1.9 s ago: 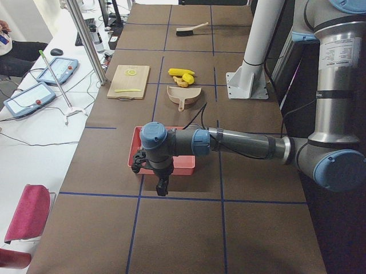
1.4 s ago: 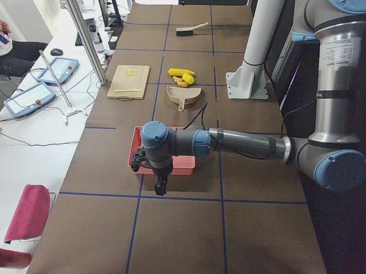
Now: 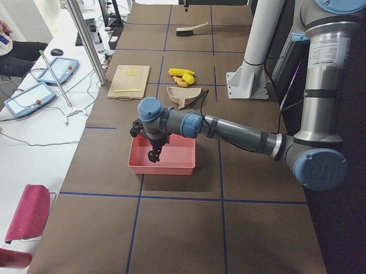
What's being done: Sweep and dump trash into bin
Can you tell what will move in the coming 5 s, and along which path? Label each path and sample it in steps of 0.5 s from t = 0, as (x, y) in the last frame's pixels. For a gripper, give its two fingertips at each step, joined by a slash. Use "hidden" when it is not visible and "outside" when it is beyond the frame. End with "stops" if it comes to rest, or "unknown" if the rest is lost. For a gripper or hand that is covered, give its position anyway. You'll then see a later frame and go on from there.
hand brush with black bristles: (189, 30) (189, 30) (189, 30) (189, 30) (189, 31) (188, 31) (187, 32) (186, 36) (186, 41) (185, 45) (184, 48)
robot's left gripper: (158, 158)/(167, 142) (154, 120)/(167, 110) (157, 110)/(171, 103) (160, 105)/(174, 99) (160, 105)/(174, 99) (160, 104)/(174, 99) (161, 103)/(176, 99) (169, 101)/(184, 100) (175, 102)/(189, 101) (174, 103)/(188, 103) (175, 106)/(187, 106)
robot's right gripper: (187, 11)/(186, 6) (194, 17)/(193, 12) (200, 22)/(198, 18) (202, 27)/(200, 22) (202, 28)/(201, 24) (202, 28)/(201, 27) (201, 29)/(200, 28) (200, 36)/(199, 35) (200, 39)/(200, 38) (200, 43)/(200, 42) (199, 47)/(198, 45)

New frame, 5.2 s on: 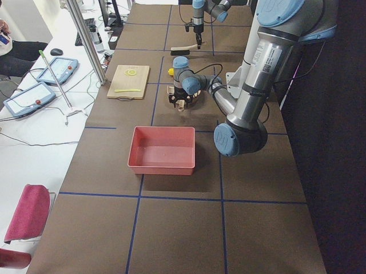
beige dustpan: (184, 96) (181, 96) (179, 96) (179, 95) (180, 94) (180, 92) (180, 91) (180, 89) (179, 87) (179, 85) (178, 82)
hand brush with black bristles: (185, 50) (185, 53) (187, 56) (190, 60) (194, 63) (193, 64) (192, 64) (191, 65) (190, 66) (189, 66) (188, 63)
yellow corn cob: (181, 72) (181, 72) (181, 72) (181, 72) (181, 72) (181, 72) (181, 72) (180, 72) (179, 73) (176, 75) (173, 75)
robot's left gripper: (176, 107)/(187, 107) (177, 108)/(182, 108) (176, 108)/(181, 108) (176, 106)/(181, 106) (177, 106)/(182, 106) (177, 103)/(182, 103) (177, 102)/(182, 102) (177, 101)/(182, 101) (177, 97)/(182, 98) (176, 93)/(181, 94) (176, 93)/(181, 93)
robot's right gripper: (199, 48)/(199, 47) (200, 51)/(200, 49) (202, 53)/(201, 52) (206, 57)/(206, 56) (210, 61)/(210, 60) (211, 64)/(210, 62) (207, 64)/(207, 62) (205, 66)/(205, 64) (204, 69)/(204, 67) stops

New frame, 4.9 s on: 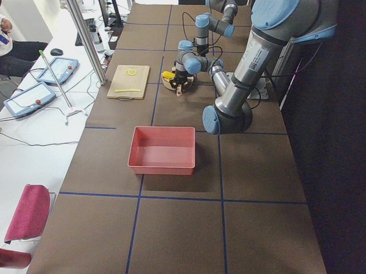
beige dustpan: (178, 83) (175, 81) (171, 79) (163, 85) (154, 92) (148, 104) (151, 128) (152, 142) (154, 151) (153, 132) (152, 114)
hand brush with black bristles: (189, 65) (185, 58) (182, 51) (179, 46) (176, 42) (173, 39) stops
yellow corn cob: (174, 76) (171, 74) (168, 71) (160, 76) (152, 82) (146, 94) (150, 118) (161, 130) (170, 140) stops
yellow oval toy food: hidden hidden hidden hidden hidden hidden hidden hidden (175, 149) (179, 151) (183, 153)
tan ginger root: (176, 79) (171, 78) (167, 77) (159, 82) (150, 90) (144, 102) (148, 127) (166, 141) (180, 152) stops
robot's left gripper: (176, 93)/(181, 93) (176, 94)/(181, 94) (174, 91)/(179, 90) (164, 86)/(169, 86) (157, 99)/(162, 98) (151, 119)/(158, 119) (151, 148)/(158, 148) (145, 163)/(153, 165) (141, 166)/(148, 170) (139, 164)/(146, 168) (138, 137)/(145, 139)
robot's right gripper: (203, 71)/(204, 69) (203, 66)/(203, 64) (199, 53)/(200, 51) (194, 43)/(195, 42) (190, 39)/(190, 37) stops

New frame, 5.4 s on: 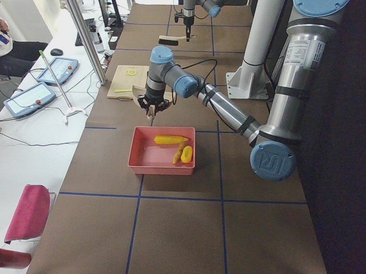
beige dustpan: (152, 98) (163, 95) (174, 92) (181, 92) (182, 93) (181, 94) stops
hand brush with black bristles: (173, 40) (173, 40) (173, 40) (174, 40) (176, 38) (180, 35) (184, 33) stops
robot's left gripper: (147, 115)/(154, 116) (164, 103)/(170, 104) (173, 100)/(178, 100) (177, 103)/(182, 103) (178, 103)/(183, 103) (176, 103)/(181, 104) (170, 101)/(181, 103) (167, 99)/(181, 101) (163, 97)/(177, 100) (160, 97)/(174, 101) (150, 94)/(165, 97)
robot's right gripper: (188, 40)/(188, 39) (188, 41)/(188, 39) (188, 41)/(188, 39) (188, 41)/(188, 40) (190, 39)/(190, 38) (196, 33)/(196, 31) (199, 31)/(199, 29) (199, 31)/(199, 29) (200, 31)/(200, 30) (200, 32)/(200, 30) (197, 29)/(197, 23)

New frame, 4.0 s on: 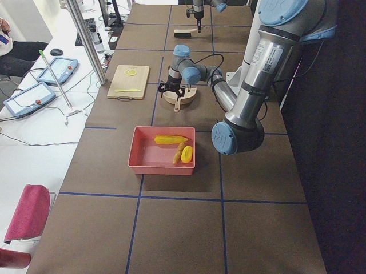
robot's left gripper: (162, 97)/(177, 100) (160, 97)/(174, 100) (148, 95)/(164, 98) (131, 122)/(148, 120) (136, 162)/(148, 148) (146, 178)/(150, 159) (151, 183)/(155, 163) (157, 186)/(160, 166) (155, 193)/(158, 173) stops
robot's right gripper: (200, 31)/(200, 30) (200, 32)/(200, 30) (196, 28)/(197, 22) (189, 13)/(191, 8) (182, 6)/(183, 1) (176, 5)/outside stops

